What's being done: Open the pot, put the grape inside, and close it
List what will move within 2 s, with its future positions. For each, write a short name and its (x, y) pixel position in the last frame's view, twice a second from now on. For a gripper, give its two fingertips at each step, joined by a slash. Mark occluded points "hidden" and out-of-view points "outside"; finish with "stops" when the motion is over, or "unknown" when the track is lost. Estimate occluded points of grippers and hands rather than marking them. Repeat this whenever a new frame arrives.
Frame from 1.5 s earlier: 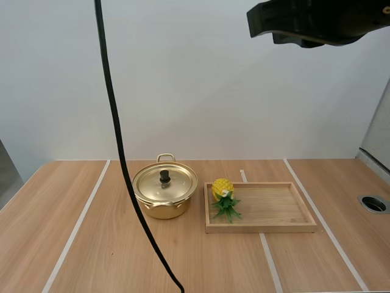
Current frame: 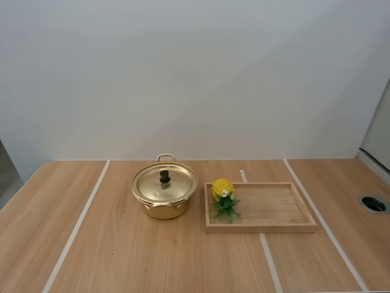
robot's left gripper: outside outside (81, 125)/(81, 125) (95, 152)/(95, 152) (110, 182)/(110, 182)
robot's right gripper: outside (382, 50)/(382, 50) (322, 122)/(322, 122) (302, 154)/(302, 154) (286, 204)/(286, 204)

